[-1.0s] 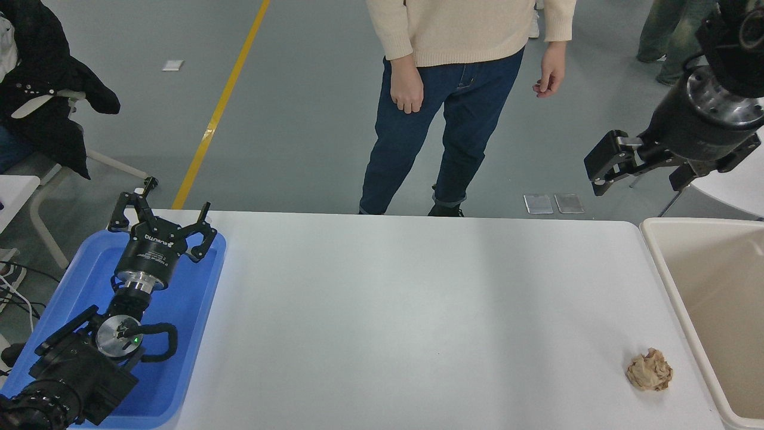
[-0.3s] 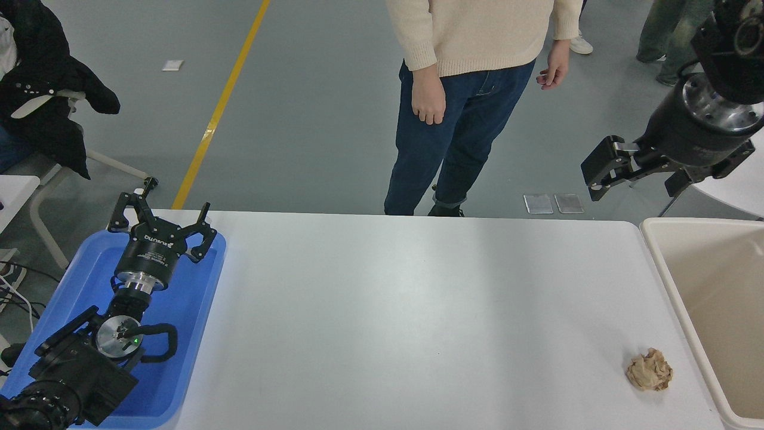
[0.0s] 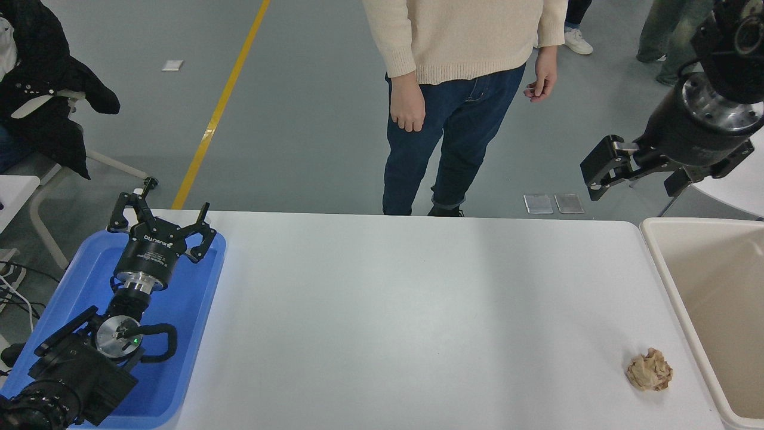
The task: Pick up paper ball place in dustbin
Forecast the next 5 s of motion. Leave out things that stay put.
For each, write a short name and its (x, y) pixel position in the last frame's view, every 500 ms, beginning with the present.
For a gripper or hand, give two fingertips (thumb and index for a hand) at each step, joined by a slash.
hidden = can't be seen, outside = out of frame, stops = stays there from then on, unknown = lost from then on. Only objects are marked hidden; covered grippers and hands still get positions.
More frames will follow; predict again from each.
crumpled brown paper ball: (649, 370) (649, 370) (649, 370) (649, 370) (649, 370) (649, 370) (649, 370) (648, 377) (661, 380) (664, 389) (686, 337)
human hand on the left: (423, 119)/(419, 130) (411, 115)/(406, 125) (431, 119)/(427, 131) (440, 117)/(437, 129) (415, 113)/(412, 124) (414, 112)/(409, 123) (415, 115)/(411, 126) stops
human hand on the right: (536, 94)/(531, 102) (528, 88)/(523, 94) (530, 79)/(525, 86) (523, 71)/(518, 77) (526, 82)/(523, 90) outside outside outside outside outside outside
robot's right gripper: (597, 197)/(668, 193) (602, 196)/(673, 194) (626, 225)/(699, 227) (657, 302)/(727, 316) (657, 336)/(718, 354) (641, 355)/(697, 377) (631, 360)/(682, 382) (645, 373)/(645, 373) (658, 374)/(658, 374) (658, 384)/(658, 384) (670, 340)/(670, 340)

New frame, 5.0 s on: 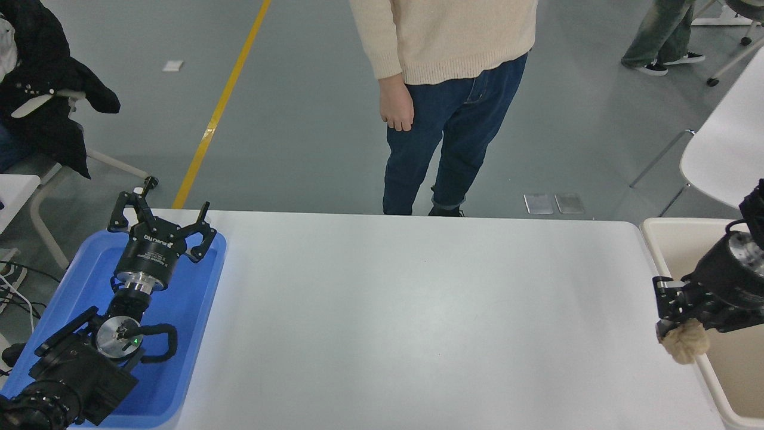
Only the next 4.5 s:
crumpled brown paper ball: (685, 339) (724, 247) (747, 222) hidden hidden hidden hidden hidden hidden hidden
human hand on the left: (412, 119)/(408, 131) (411, 122)/(407, 134) (412, 122)/(408, 134) (408, 120)/(405, 132) (410, 121)/(407, 133) (414, 120)/(410, 132) (413, 119)/(409, 131) (411, 117)/(407, 128) (414, 116)/(410, 128) (441, 118)/(437, 130)
robot's right gripper: (670, 342)/(670, 342) (708, 241)/(708, 241) (733, 211)/(733, 211) outside outside outside outside outside (761, 231)/(759, 279) (659, 170)/(627, 210)

